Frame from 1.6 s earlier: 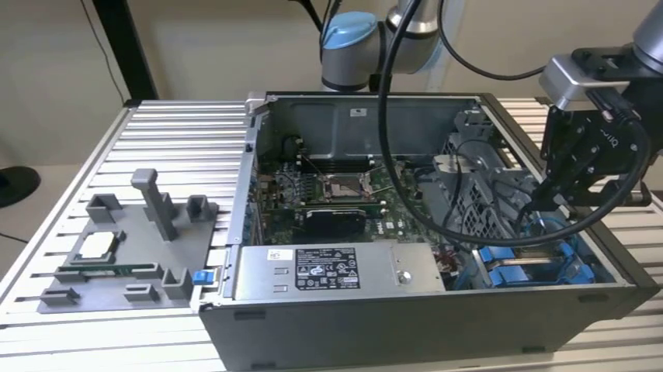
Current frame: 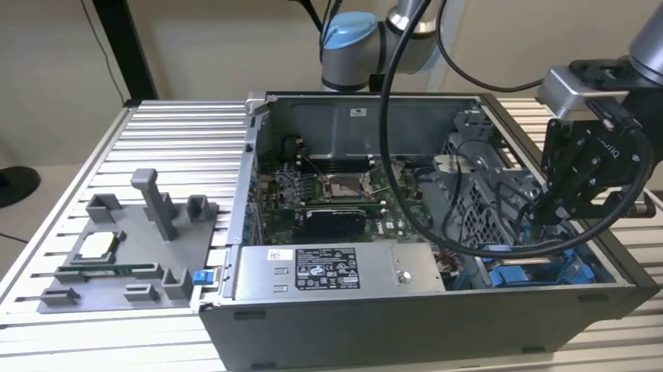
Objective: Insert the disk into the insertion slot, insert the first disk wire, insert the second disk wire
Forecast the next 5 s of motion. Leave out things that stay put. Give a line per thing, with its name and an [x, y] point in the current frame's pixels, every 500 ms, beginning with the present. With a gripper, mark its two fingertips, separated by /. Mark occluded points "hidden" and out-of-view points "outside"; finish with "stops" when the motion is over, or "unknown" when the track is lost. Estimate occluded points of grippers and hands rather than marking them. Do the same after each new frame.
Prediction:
gripper: [543, 217]/[543, 217] [543, 217]/[543, 217] [543, 217]/[543, 217] [545, 220]/[545, 220] [547, 226]/[547, 226] [548, 229]/[548, 229] [549, 231]/[549, 231] [549, 233]/[549, 233] [550, 236]/[550, 236] stops

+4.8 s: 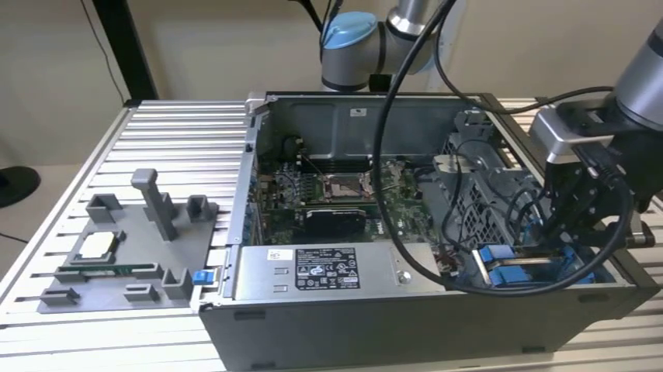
gripper: [551, 239]/[551, 239] [547, 240]/[547, 240] [547, 241]/[547, 241] [549, 241]/[549, 241] [547, 242]/[547, 242] [545, 245]/[545, 245] [544, 247]/[544, 247] [539, 201]/[578, 265] [548, 189]/[589, 254] [564, 186]/[609, 250] [577, 179]/[623, 243]

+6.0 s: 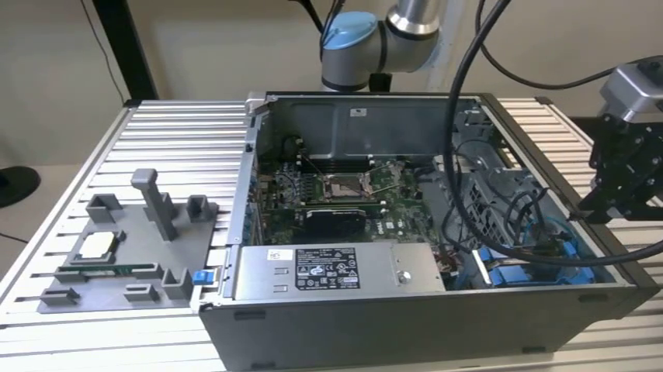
black disk power cable: [526, 216] [526, 216] [526, 216] [526, 215] [525, 212] [524, 209] [522, 207] stops
gripper: [579, 177]/[622, 241] [579, 177]/[621, 240] [574, 175]/[614, 239] [570, 177]/[608, 240] [572, 207]/[572, 207] [560, 197]/[560, 197] [551, 187]/[551, 187] [540, 182]/[540, 182] [536, 185]/[536, 185] [534, 188]/[534, 188] [534, 191]/[534, 191]

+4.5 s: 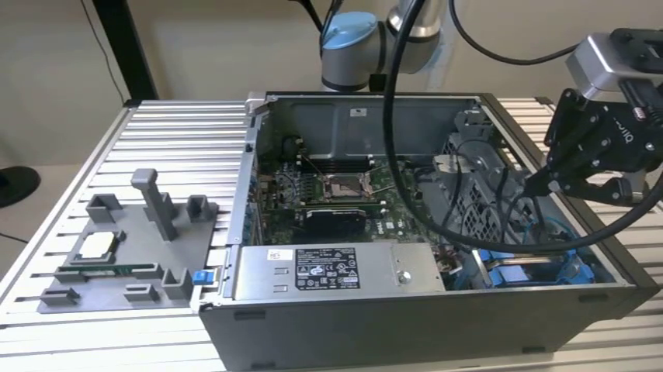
gripper: [534, 188]/[534, 188] [534, 191]/[534, 191] [534, 193]/[534, 193] [536, 198]/[536, 198] [538, 207]/[538, 207] [535, 210]/[535, 210] [537, 213]/[537, 213] [537, 216]/[537, 216] [536, 219]/[536, 219] [535, 222]/[535, 222] [536, 227]/[536, 227]

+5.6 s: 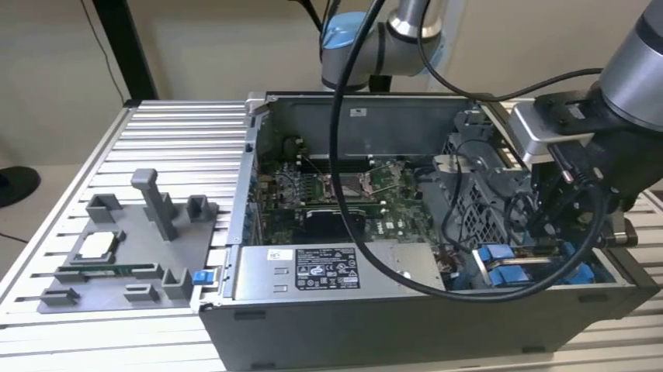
gripper: [537, 230]/[537, 230] [538, 227]/[538, 227] [539, 221]/[539, 221] [543, 215]/[543, 215] [548, 213]/[548, 213] [553, 214]/[553, 214] [562, 217]/[562, 217] [561, 179]/[599, 254] [565, 181]/[603, 255] [563, 180]/[601, 254] [559, 180]/[598, 254]

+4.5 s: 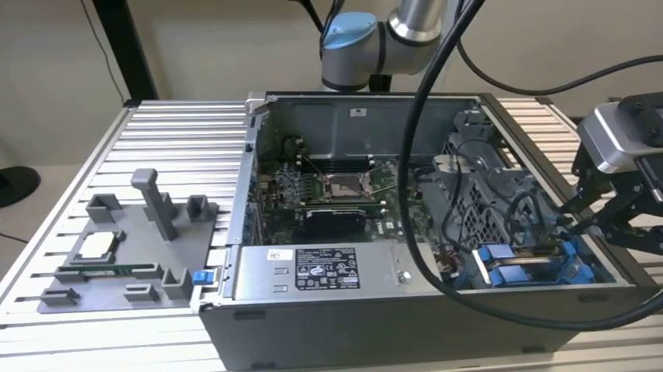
gripper: [563, 180]/[601, 254] [559, 180]/[598, 254] [556, 181]/[595, 254] [563, 221]/[563, 221] [562, 220]/[562, 220] [561, 215]/[561, 215] [563, 208]/[563, 208] [555, 169]/[589, 243] [557, 171]/[590, 245] [559, 175]/[592, 251] [572, 180]/[606, 257]

